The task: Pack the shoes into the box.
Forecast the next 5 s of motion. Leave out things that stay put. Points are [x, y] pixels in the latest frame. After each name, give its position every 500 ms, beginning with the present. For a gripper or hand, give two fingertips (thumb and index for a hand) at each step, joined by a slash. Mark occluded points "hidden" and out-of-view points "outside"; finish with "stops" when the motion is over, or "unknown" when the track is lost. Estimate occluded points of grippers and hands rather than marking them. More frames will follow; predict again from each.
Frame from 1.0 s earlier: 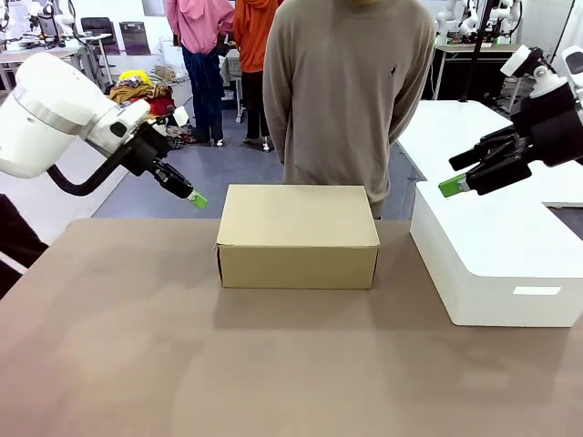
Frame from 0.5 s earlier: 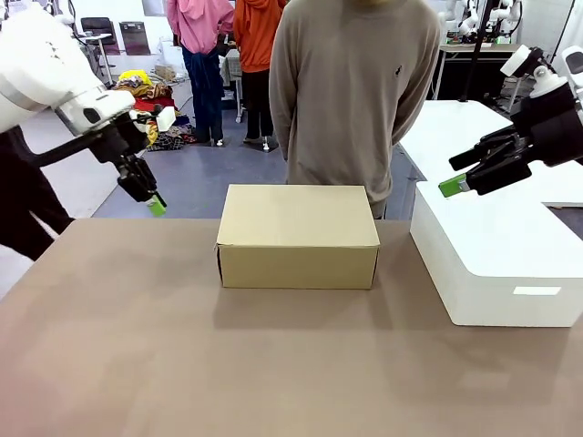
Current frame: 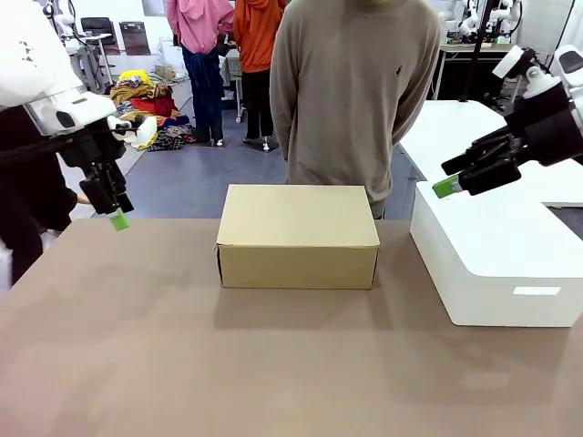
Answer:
robot's left gripper: [122, 227]/[129, 210] [105, 246]/[112, 221] [108, 264]/[114, 237] [114, 268]/[120, 242] stops
robot's right gripper: [443, 169]/[435, 190] [398, 170]/[393, 177] [360, 180]/[360, 181] [354, 187]/[354, 187] [354, 185]/[353, 185] [330, 181]/[329, 181] [314, 187]/[314, 187] [311, 205]/[310, 205] [309, 204]/[309, 204] [316, 185]/[316, 185] [328, 197]/[327, 197]

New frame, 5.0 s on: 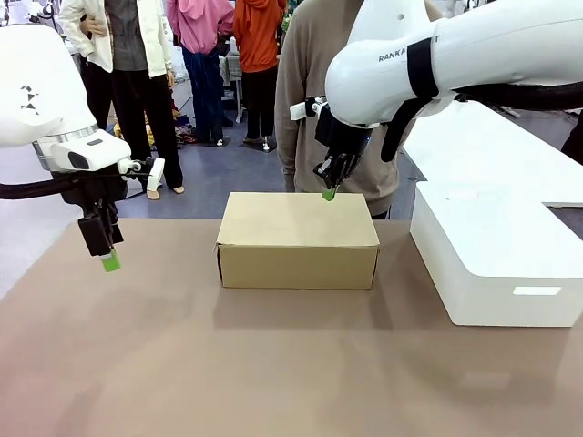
brown cardboard shoe box: [298, 240] [298, 240] [298, 240] [298, 240] [298, 234] [302, 199] [414, 78] [480, 118] [481, 131] [482, 144] [483, 152]
hand on the left: outside outside outside [265, 184]/[252, 201] [227, 189]/[215, 223] [230, 165]/[218, 196] [343, 60]/[364, 96] [443, 131]/[456, 141] [374, 163]/[379, 172] [305, 194]/[302, 202] [263, 213]/[255, 220]
hand on the right: outside outside outside [354, 190]/[369, 210] [370, 195]/[382, 232] [364, 162]/[381, 189] outside [440, 93]/[456, 91] [415, 136]/[427, 134] [390, 178]/[398, 177] [374, 204]/[380, 203]
robot's right gripper: [328, 197]/[327, 197] [326, 195]/[325, 196] [348, 210]/[348, 210] [399, 249]/[399, 250] [431, 262]/[415, 277] [442, 258]/[413, 285] [445, 264]/[415, 292] stops

